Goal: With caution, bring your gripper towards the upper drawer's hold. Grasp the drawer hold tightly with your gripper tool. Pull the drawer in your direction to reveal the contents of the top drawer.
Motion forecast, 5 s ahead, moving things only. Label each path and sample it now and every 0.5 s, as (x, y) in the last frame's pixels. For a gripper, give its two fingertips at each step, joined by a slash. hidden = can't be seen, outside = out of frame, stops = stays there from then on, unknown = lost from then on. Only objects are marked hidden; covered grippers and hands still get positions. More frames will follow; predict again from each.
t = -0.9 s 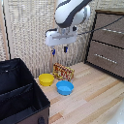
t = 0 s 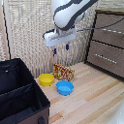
gripper: (67, 49)/(56, 52) (69, 45)/(58, 50) (72, 43)/(62, 50) (73, 44)/(65, 52) (77, 44)/(69, 53) (77, 40)/(71, 50) (81, 29)/(75, 40) (94, 26)/(87, 37) (108, 26)/(101, 37) (116, 26)/(109, 37) (122, 27)/(115, 37)

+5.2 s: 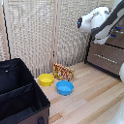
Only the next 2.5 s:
brown fabric drawer with metal handle: (110, 30) (109, 32) (108, 34) (106, 36) (104, 38) (103, 39)
gripper: (121, 28)/(116, 35) (120, 30)/(119, 32) (112, 33)/(111, 35) (100, 37)/(99, 39) (96, 38)/(94, 41) (96, 35)/(92, 44)

